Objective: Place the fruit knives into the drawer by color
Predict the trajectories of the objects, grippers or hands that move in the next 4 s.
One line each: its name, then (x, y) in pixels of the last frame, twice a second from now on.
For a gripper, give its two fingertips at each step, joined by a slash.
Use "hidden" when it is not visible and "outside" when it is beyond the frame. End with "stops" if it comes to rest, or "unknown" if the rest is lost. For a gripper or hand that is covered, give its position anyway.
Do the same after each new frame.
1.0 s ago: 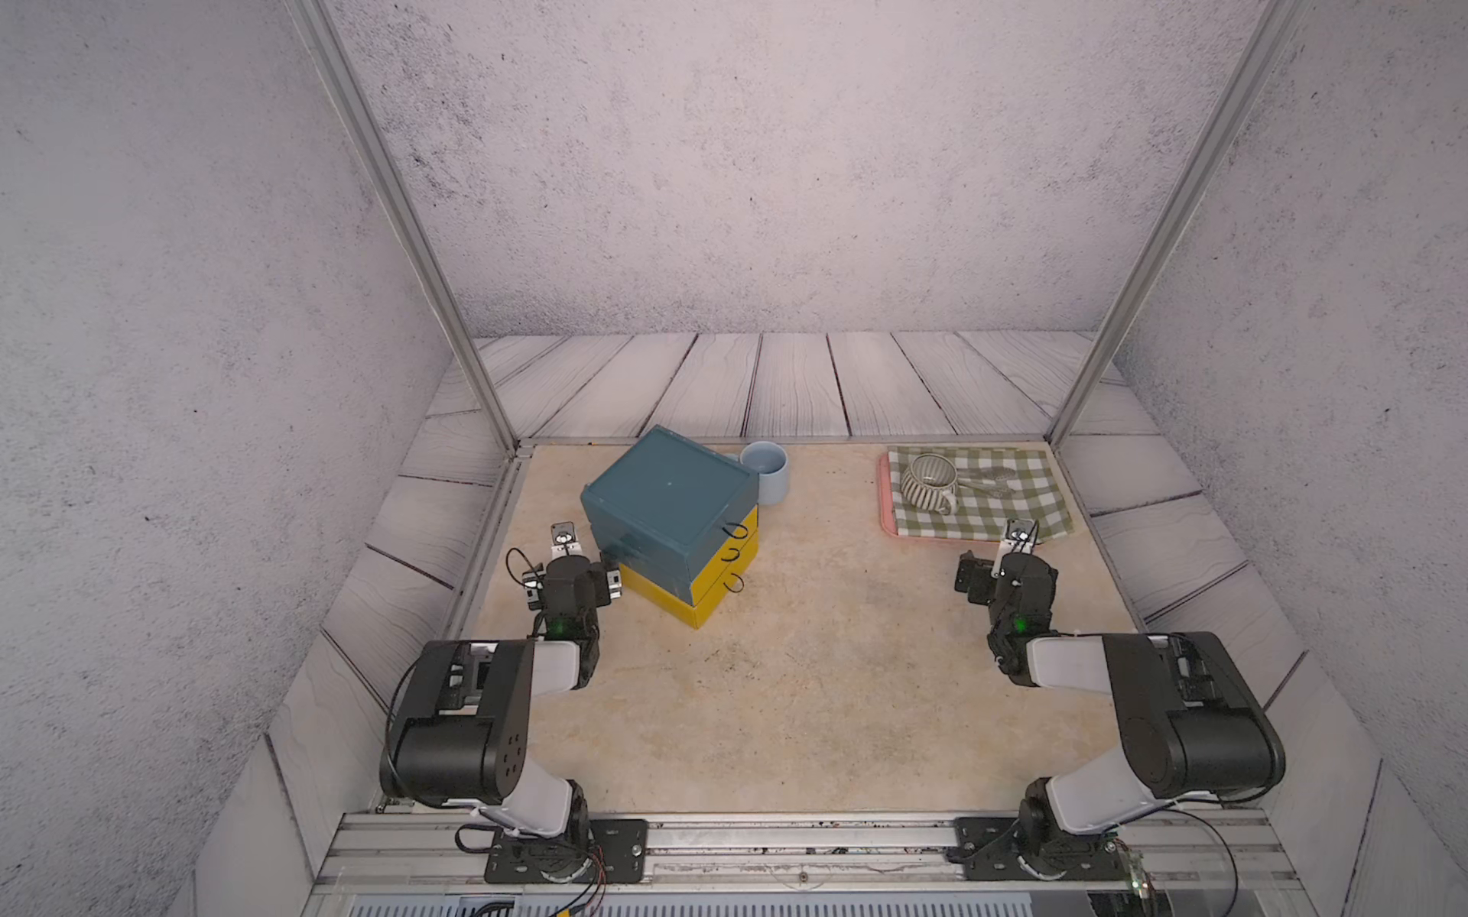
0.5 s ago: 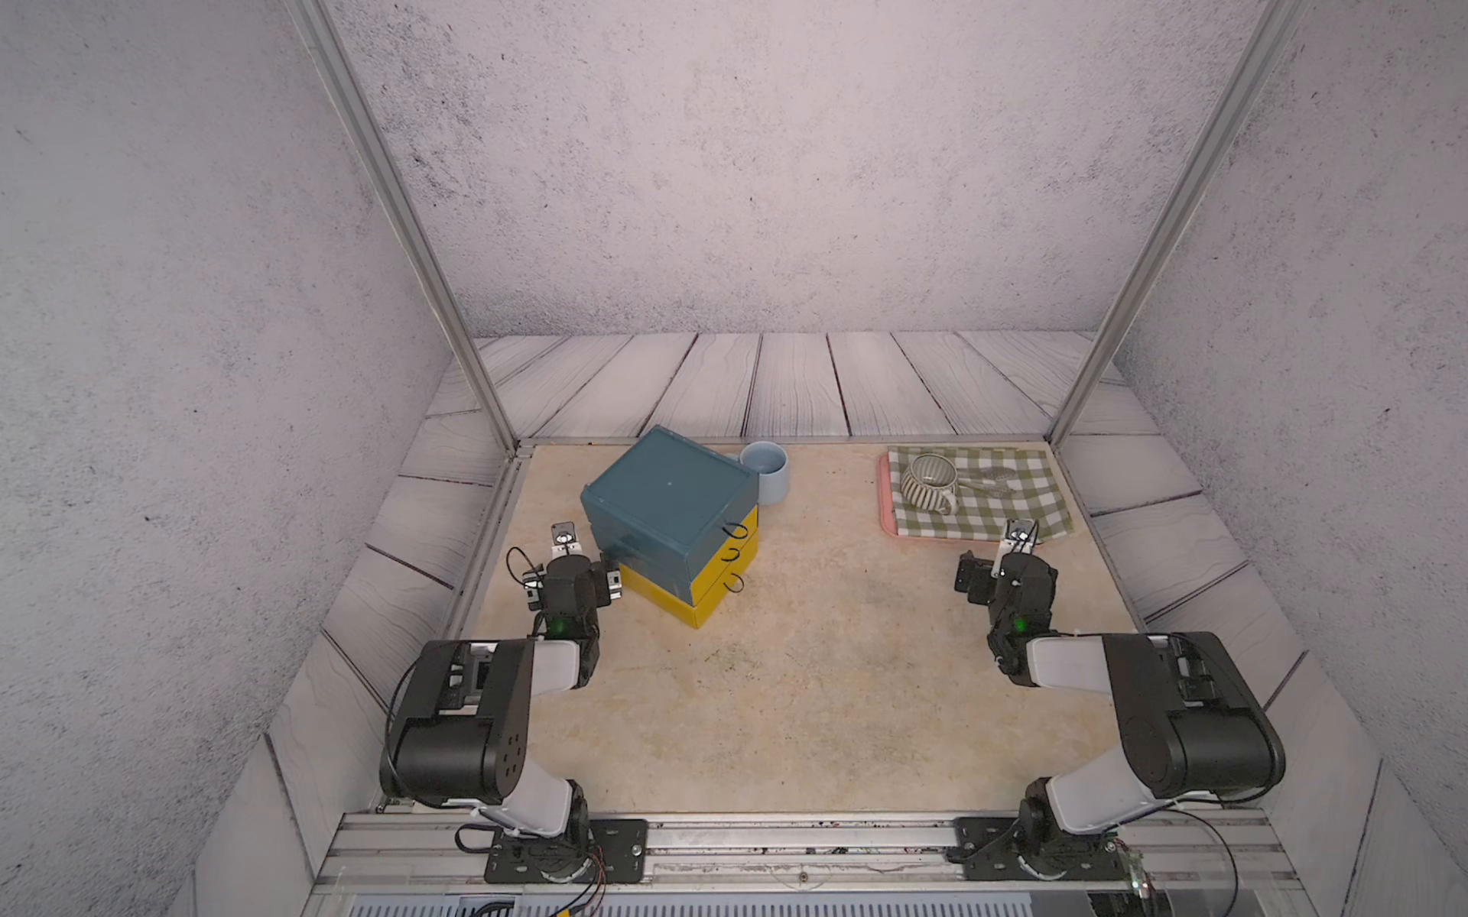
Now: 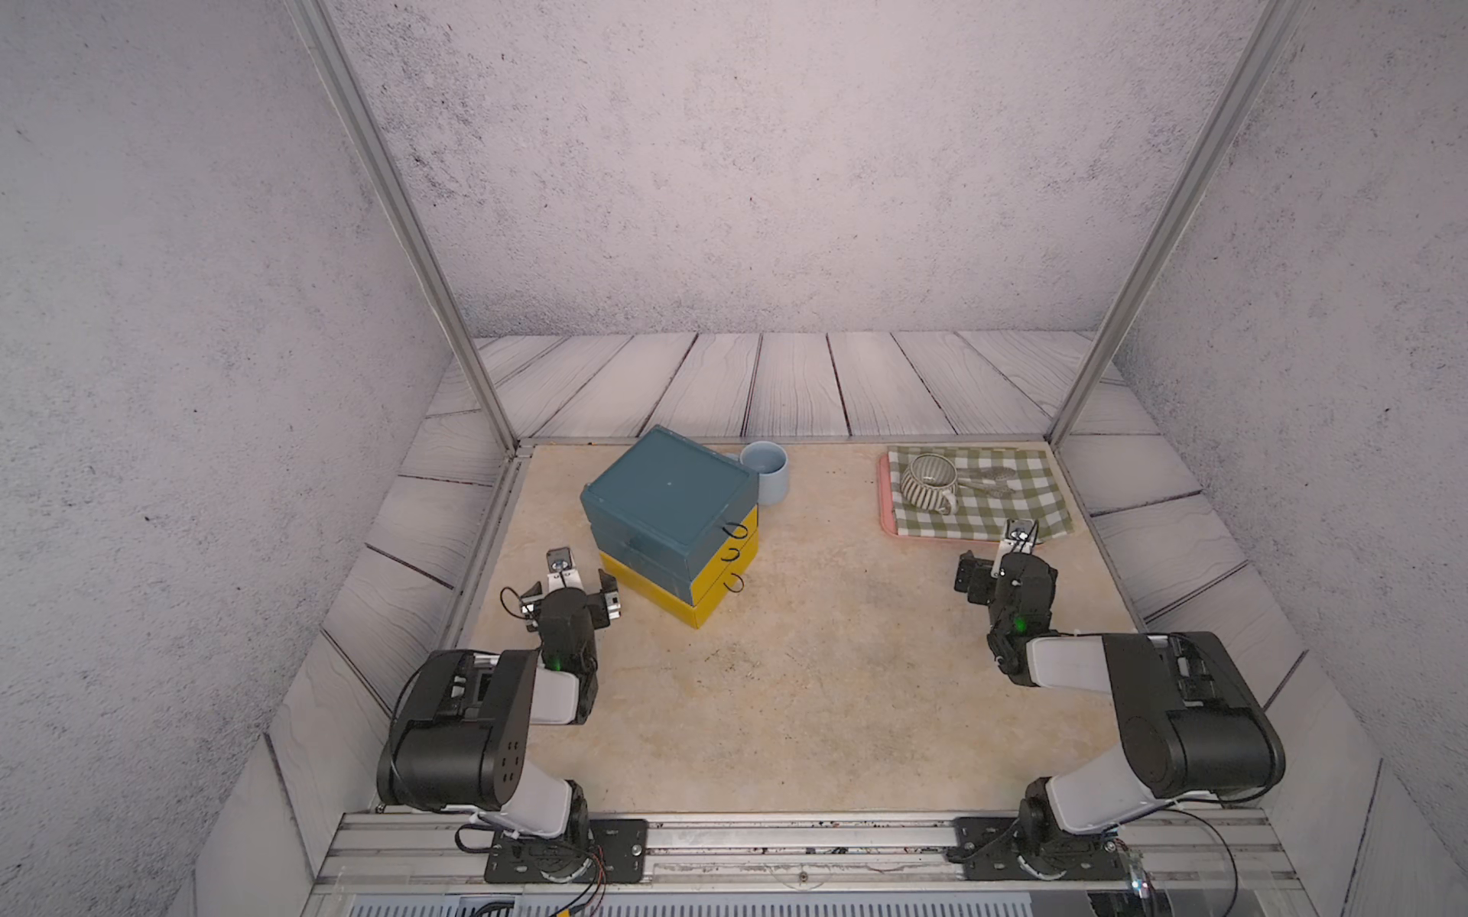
left gripper: (539, 585)/(603, 573) (546, 568)/(607, 557) (548, 563)/(608, 552) (537, 587)/(601, 573) (539, 552)/(603, 539) (546, 562)/(608, 550) stops

